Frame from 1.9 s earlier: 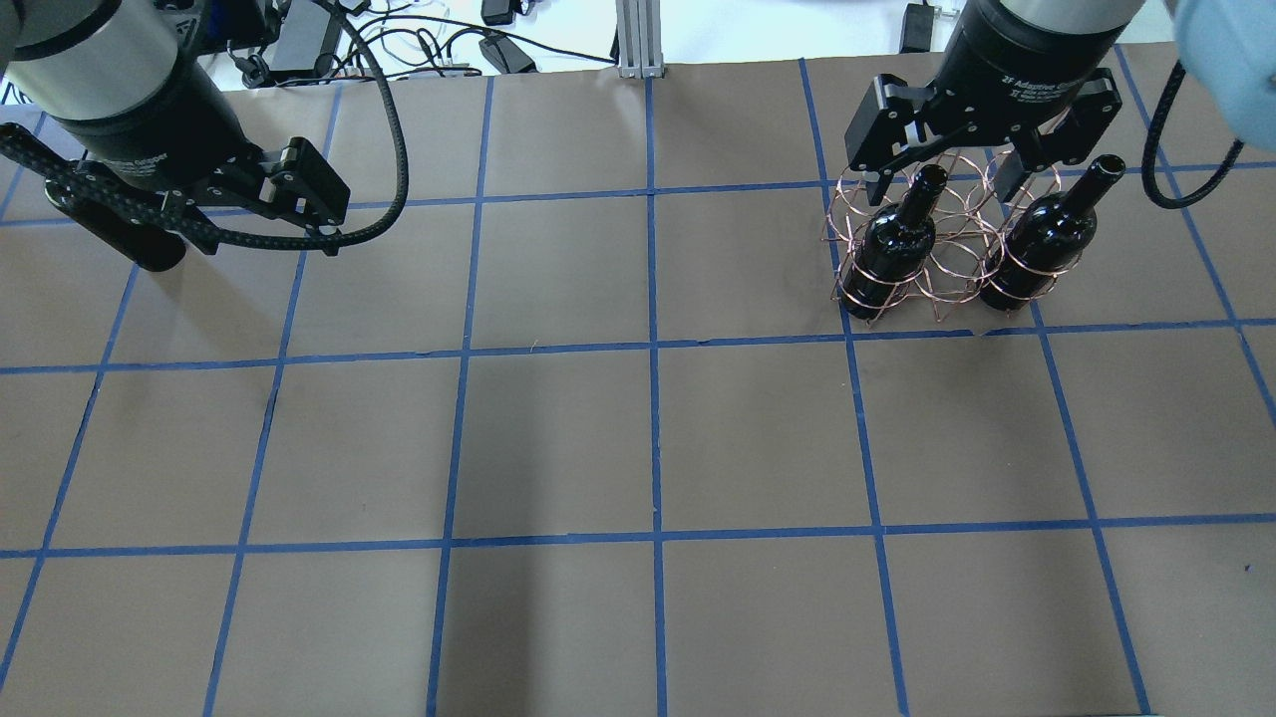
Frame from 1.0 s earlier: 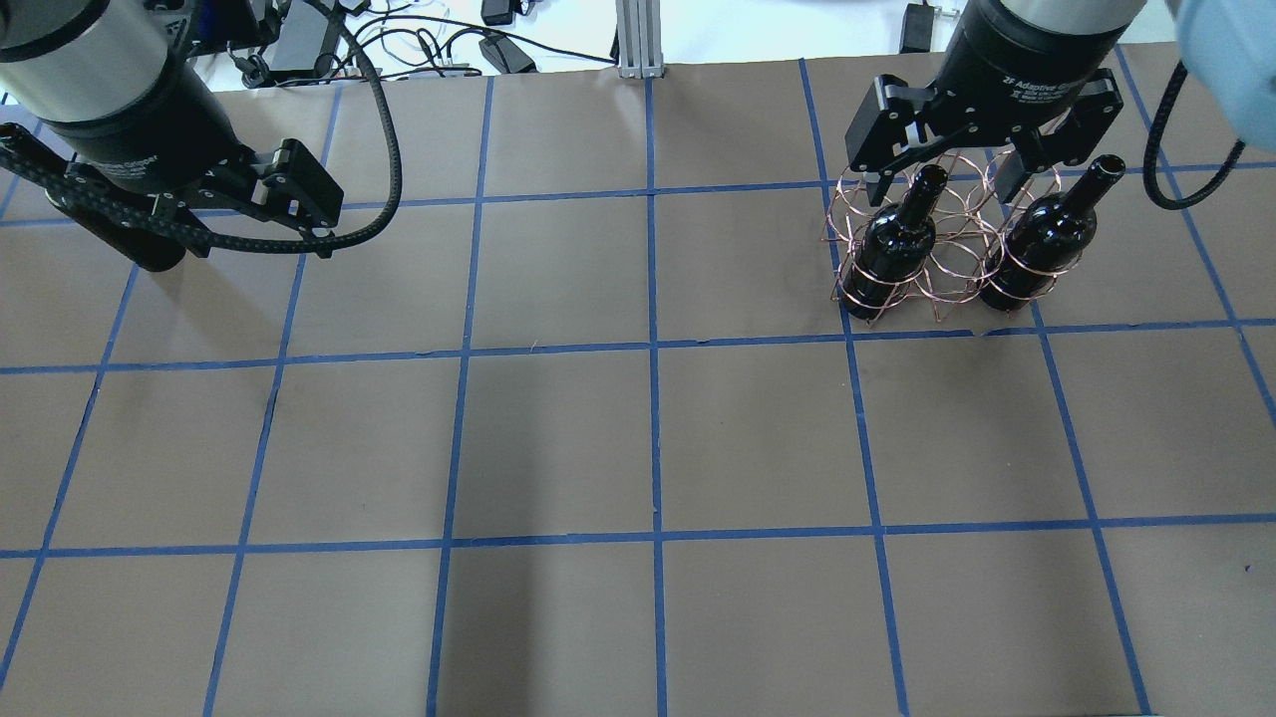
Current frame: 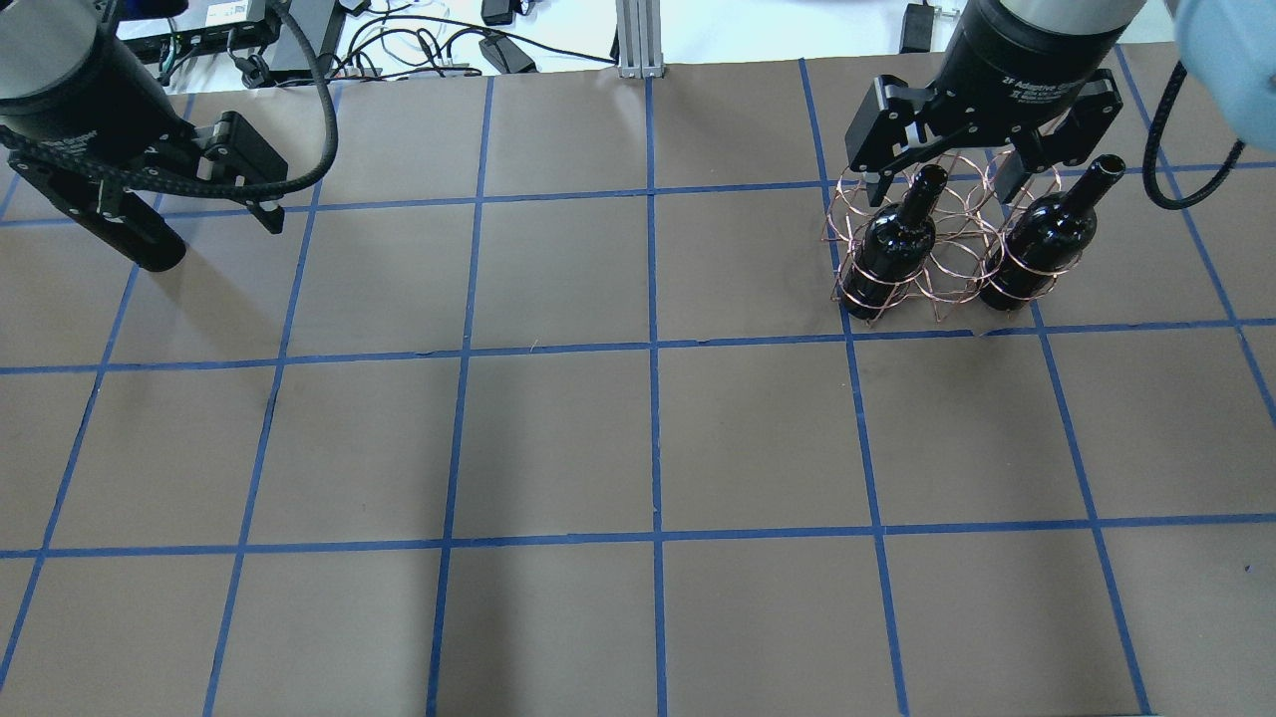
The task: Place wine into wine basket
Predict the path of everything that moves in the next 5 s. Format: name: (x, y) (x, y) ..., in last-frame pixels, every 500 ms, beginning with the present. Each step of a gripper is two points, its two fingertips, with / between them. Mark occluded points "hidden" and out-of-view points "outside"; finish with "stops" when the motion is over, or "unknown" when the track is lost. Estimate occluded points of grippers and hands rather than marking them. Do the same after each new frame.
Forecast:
dark wine bottle: (106, 207) (106, 207) (106, 207) (106, 207) (106, 207) (106, 207) (106, 207) (106, 207) (106, 207) (103, 204) (131, 197)
robot's left gripper: (166, 232)/(277, 223) (71, 191)/(175, 175) outside/(55, 136) outside/(7, 139) outside/(41, 139) outside/(61, 148) (2, 163)/(69, 153) (16, 167)/(72, 159) (32, 171)/(70, 166) (36, 168)/(61, 164) (65, 158)/(90, 154)

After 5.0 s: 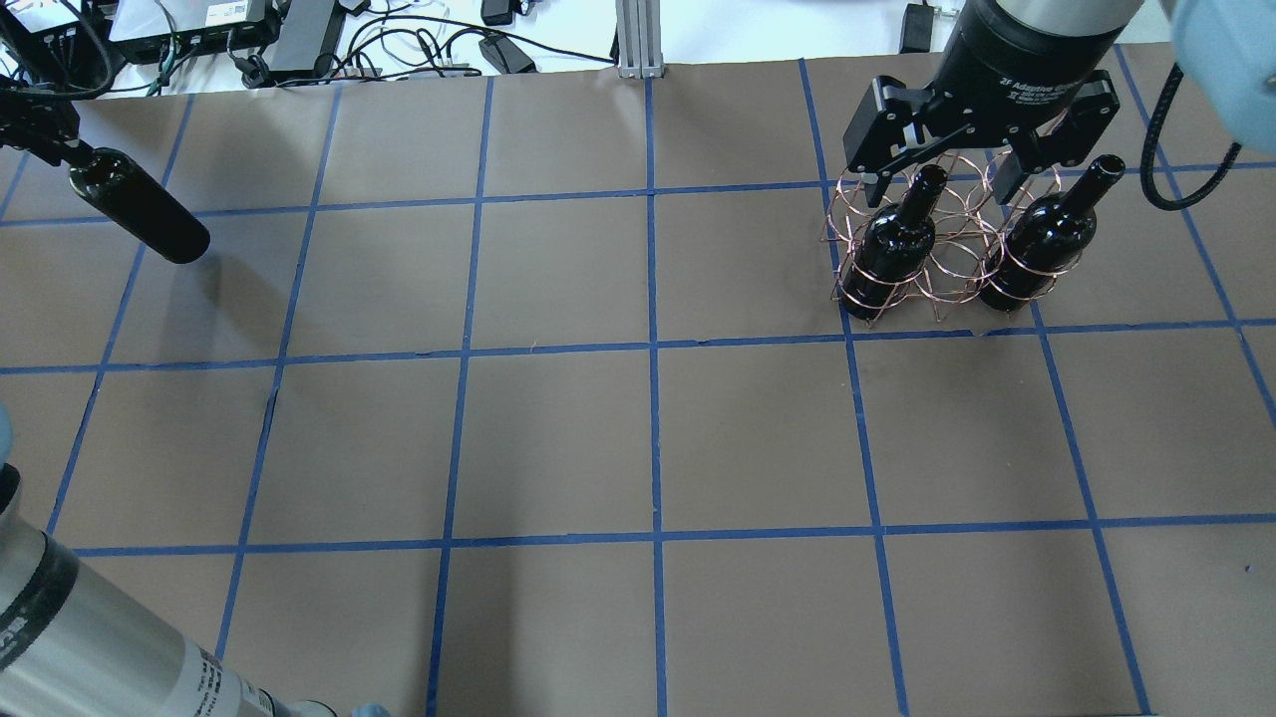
dark wine bottle: (130, 197) (216, 186) (290, 212) (362, 242) (428, 274) (447, 303) (452, 319) (459, 326) (462, 329) stops
robot's left gripper: (64, 158)/(89, 155) (152, 141)/(179, 136) (249, 162)/(276, 155) (342, 192)/(370, 184) (385, 234)/(414, 227) (405, 262)/(434, 256) (412, 280)/(441, 274) (417, 283)/(446, 277) (411, 280)/(463, 270) (323, 193)/(418, 176) (218, 171)/(322, 146)
robot's right gripper: (874, 196)/(993, 194) (874, 196)/(993, 193) (874, 196)/(993, 193) (874, 196)/(992, 193) (874, 196)/(993, 193) (874, 197)/(992, 194) (874, 197)/(993, 194) (874, 197)/(993, 194) (875, 197)/(993, 194) (868, 193)/(987, 193) (833, 162)/(950, 174)

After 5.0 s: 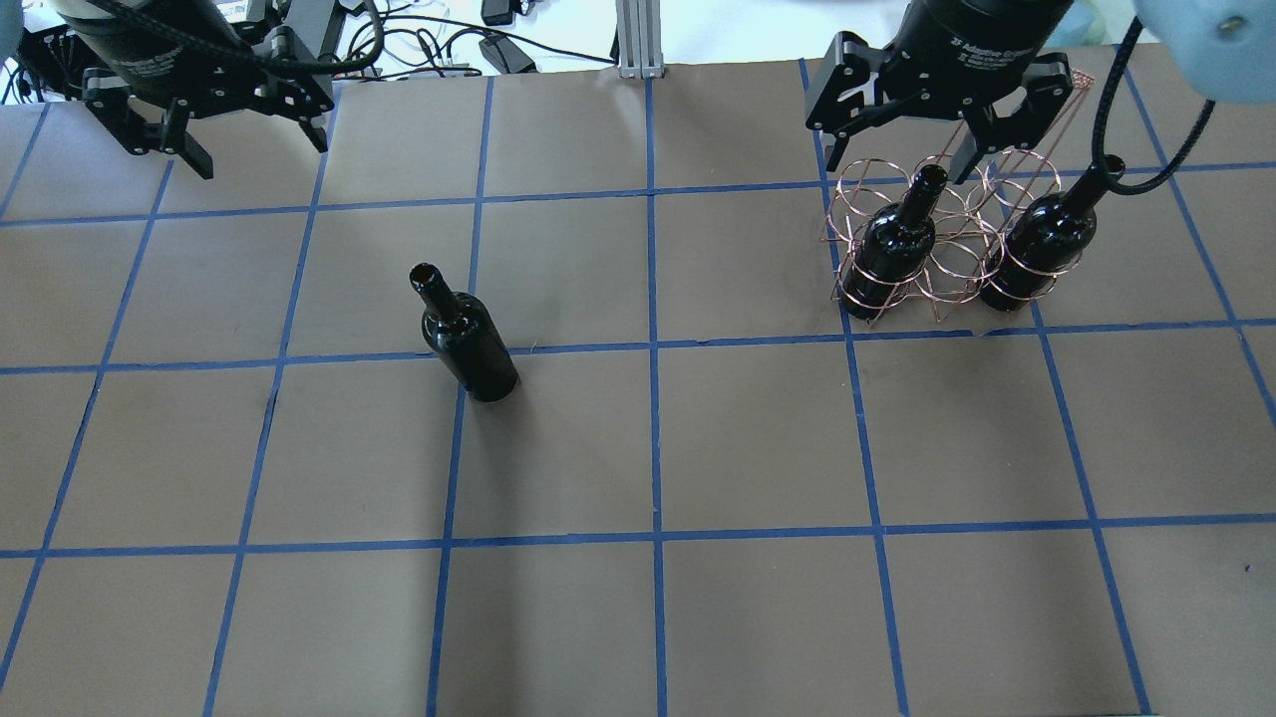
robot's left gripper: (219, 171)/(323, 146) (166, 192)/(275, 167) (80, 205)/(196, 198) (26, 208)/(142, 205) outside/(110, 208) outside/(109, 208) outside/(110, 208) outside/(113, 216) stops
robot's right gripper: (834, 163)/(950, 175) (752, 171)/(864, 187) (647, 198)/(752, 220) (500, 224)/(598, 243) (414, 296)/(506, 308) (397, 299)/(487, 311) (405, 307)/(487, 317) (413, 311)/(482, 322) (430, 308)/(456, 312) (436, 307)/(445, 309) (423, 309)/(456, 315)

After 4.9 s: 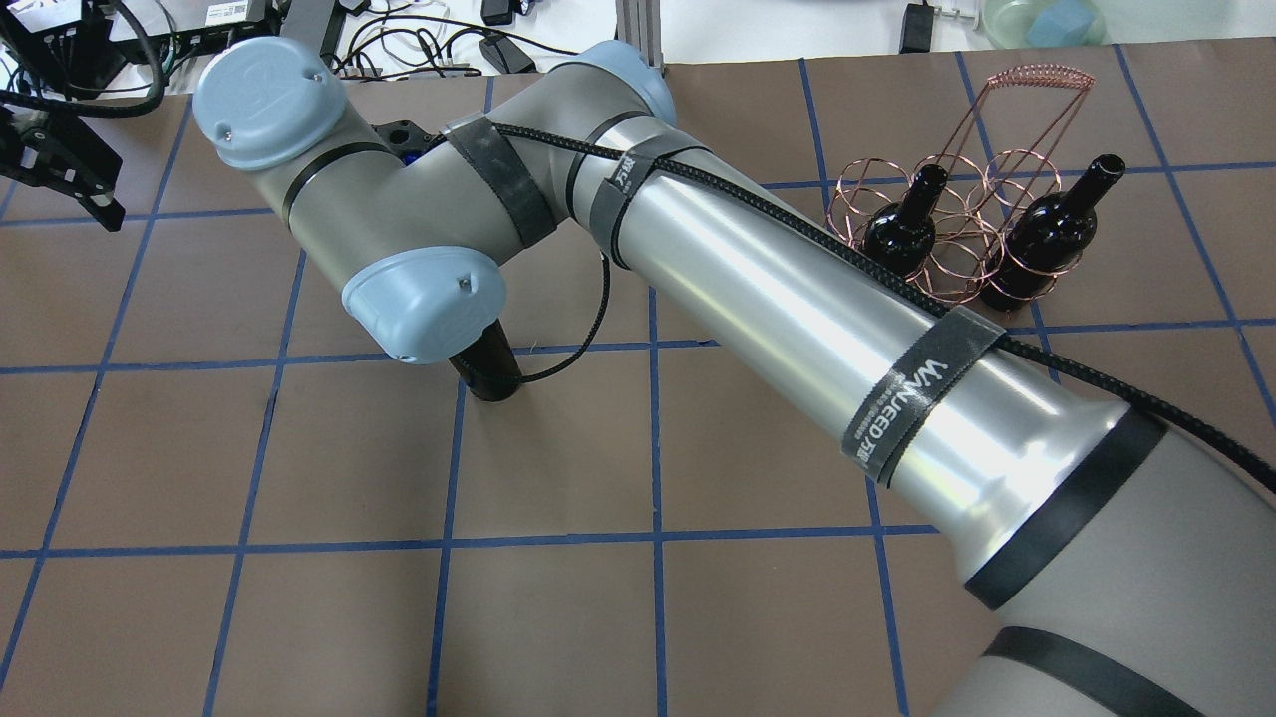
dark wine bottle: (471, 337) (471, 337) (471, 334) (484, 324) (555, 284) (757, 279) (945, 273) (990, 230) (1009, 190) (1002, 181) (991, 200)
robot's left gripper: outside/(115, 223) outside/(113, 223) outside/(112, 223) outside/(113, 225) outside/(115, 225) (61, 219)/(171, 212) (151, 209)/(261, 207) (226, 211)/(337, 206) (248, 217)/(357, 209) stops
robot's right gripper: (425, 310)/(453, 315) (411, 302)/(475, 312) (431, 301)/(469, 306) (442, 294)/(470, 298) (533, 237)/(564, 240) (746, 217)/(780, 214) (960, 201)/(994, 193) (1044, 145)/(1077, 135) (1033, 115)/(1064, 104) (1029, 107)/(1058, 96) (1018, 119)/(1046, 108)

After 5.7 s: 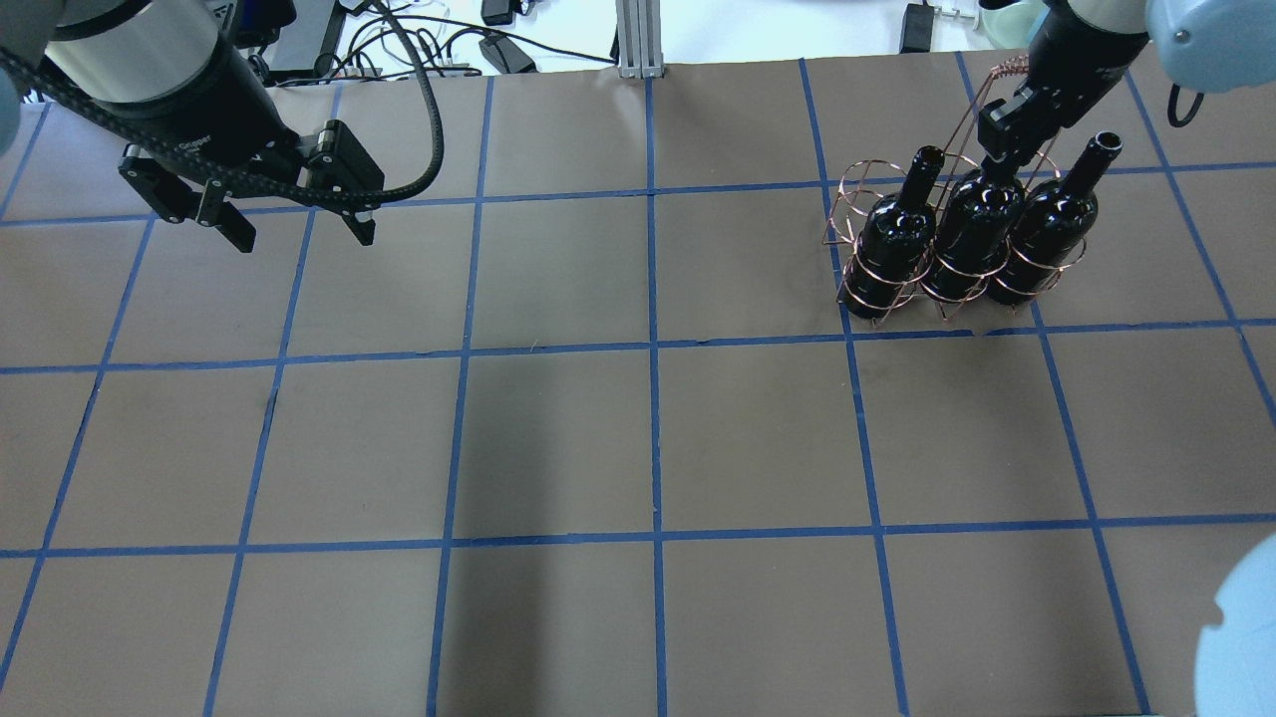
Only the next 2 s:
robot's right gripper: (995, 165)/(1019, 154) (990, 159)/(1051, 132) (1024, 142)/(1117, 107) (984, 173)/(1102, 153) (926, 187)/(1047, 173)

